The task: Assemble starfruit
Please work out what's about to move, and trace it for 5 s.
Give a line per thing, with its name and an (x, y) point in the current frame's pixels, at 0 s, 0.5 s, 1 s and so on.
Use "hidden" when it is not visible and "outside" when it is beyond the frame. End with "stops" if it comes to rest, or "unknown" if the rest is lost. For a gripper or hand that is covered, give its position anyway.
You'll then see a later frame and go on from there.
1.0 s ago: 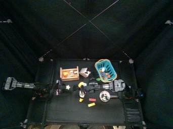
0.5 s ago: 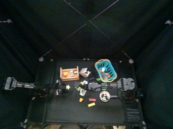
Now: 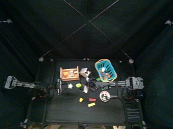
green starfruit half: (79, 86) (78, 82) (75, 81) (72, 80) (72, 81) (71, 81) (70, 82) stops
robot's left gripper: (68, 87) (68, 85) stops
robot's right gripper: (80, 85) (80, 82) (77, 81) (74, 81) (73, 81) (72, 83) (71, 83) (72, 83) (72, 83) (72, 83) (74, 82)

